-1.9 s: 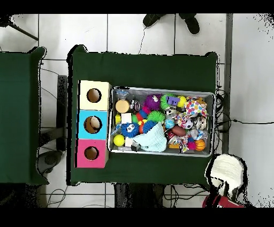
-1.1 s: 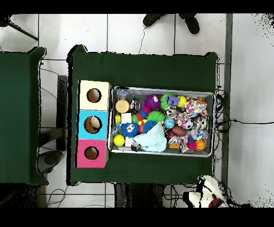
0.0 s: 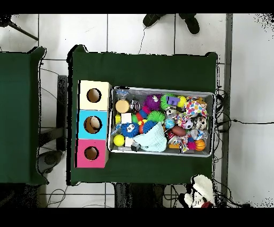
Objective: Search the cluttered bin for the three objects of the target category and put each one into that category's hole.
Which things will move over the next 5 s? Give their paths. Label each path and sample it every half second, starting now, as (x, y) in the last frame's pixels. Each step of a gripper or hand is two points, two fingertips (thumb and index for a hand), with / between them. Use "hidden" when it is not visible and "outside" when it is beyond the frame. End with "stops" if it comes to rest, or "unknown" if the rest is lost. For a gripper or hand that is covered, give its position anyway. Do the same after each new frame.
white-gloved robot hand: (187, 195)/(193, 182) (196, 203)/(199, 190) (191, 199)/(192, 187) (195, 204)/(196, 192) (186, 198)/(185, 188) (179, 197)/(175, 188) (175, 202)/(171, 193) (172, 205)/(170, 196) (173, 206)/(172, 196) (174, 210)/(173, 200) (175, 214)/(174, 204)
gripper: (208, 201)/(208, 201) (214, 205)/(215, 206) (207, 201)/(208, 202) (212, 206)/(213, 207) (200, 198)/(201, 199) (194, 197)/(195, 197) (186, 202)/(187, 202) (185, 205)/(187, 205) (186, 207)/(187, 207) (187, 210)/(188, 211) (186, 216)/(187, 217)

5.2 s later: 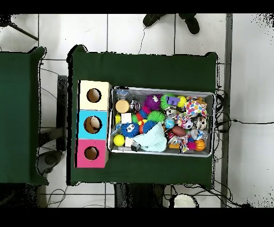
white-gloved robot hand: (176, 216)/(174, 206) (181, 216)/(179, 205) (187, 213)/(186, 202) (190, 212)/(189, 201) (191, 211)/(190, 201) (192, 210)/(191, 199) (192, 210)/(191, 199) (192, 209)/(191, 199) (191, 208)/(190, 199) (193, 210)/(192, 200) (196, 212)/(195, 201)
gripper: (187, 218)/(188, 218) (194, 217)/(194, 218) (200, 215)/(201, 216) (203, 214)/(204, 215) (204, 214)/(205, 215) (205, 213)/(206, 214) (205, 213)/(206, 214) (205, 213)/(206, 214) (205, 214)/(206, 215) (205, 214)/(206, 215) (209, 218)/(210, 218)

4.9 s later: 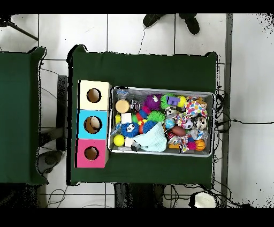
white-gloved robot hand: (196, 212)/(195, 201) (197, 210)/(199, 198) (200, 203)/(207, 189) (206, 200)/(214, 184) (201, 200)/(207, 184) (206, 201)/(210, 188) (209, 200)/(214, 185) (212, 201)/(216, 186) (213, 200)/(217, 185) (212, 198)/(217, 183) (205, 188)/(203, 175)
gripper: (209, 217)/(210, 218) (211, 215)/(212, 216) (223, 209)/(224, 209) (230, 204)/(231, 205) (225, 206)/(226, 207) (230, 207)/(231, 208) (234, 206)/(235, 207) (237, 207)/(238, 208) (239, 206)/(240, 207) (238, 204)/(239, 205) (226, 191)/(228, 192)

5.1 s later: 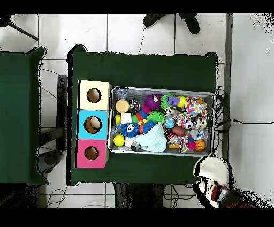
white-gloved robot hand: (202, 183)/(197, 171) (192, 163)/(186, 151) (186, 143)/(180, 128) (194, 134)/(188, 117) (202, 131)/(197, 114) (196, 129)/(188, 110) (189, 127)/(182, 107) (195, 121)/(189, 100) (200, 119)/(196, 97) stops
gripper: (217, 178)/(219, 178) (203, 151)/(205, 151) (202, 132)/(204, 132) (215, 123)/(216, 123) (220, 121)/(221, 122) (209, 114)/(211, 115) (208, 113)/(210, 114) (219, 107)/(221, 107) (224, 106)/(226, 107) stops

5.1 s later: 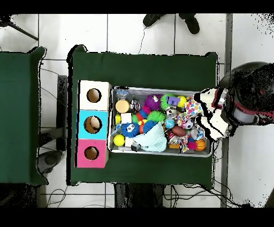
white-gloved robot hand: (201, 120)/(197, 97) (200, 120)/(196, 97) (199, 120)/(195, 97) (199, 119)/(195, 96) (203, 111)/(199, 89) (207, 105)/(203, 84) (204, 109)/(199, 88) (193, 109)/(188, 89) (180, 110)/(176, 90) (178, 109)/(174, 89) (181, 113)/(177, 93)
gripper: (226, 107)/(228, 108) (225, 107)/(227, 107) (225, 107)/(226, 108) (225, 107)/(227, 108) (226, 97)/(228, 97) (232, 92)/(234, 93) (227, 97)/(228, 97) (217, 97)/(219, 97) (199, 98)/(200, 98) (197, 96)/(199, 97) (200, 98)/(202, 99)

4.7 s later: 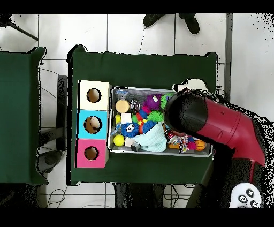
white-gloved robot hand: (179, 108)/(175, 88) (182, 116)/(179, 97) (182, 132)/(179, 114) (167, 136)/(165, 120) (152, 139)/(149, 125) (145, 143)/(140, 130) (155, 148)/(151, 141) (156, 153)/(152, 147) (151, 154)/(147, 147) (145, 156)/(141, 149) (148, 154)/(145, 147)
gripper: (199, 95)/(200, 96) (201, 108)/(202, 109) (198, 126)/(199, 126) (186, 130)/(187, 131) (166, 133)/(167, 134) (159, 139)/(160, 139) (170, 150)/(171, 151) (167, 162)/(168, 162) (159, 162)/(160, 162) (149, 164)/(150, 164) (155, 162)/(156, 163)

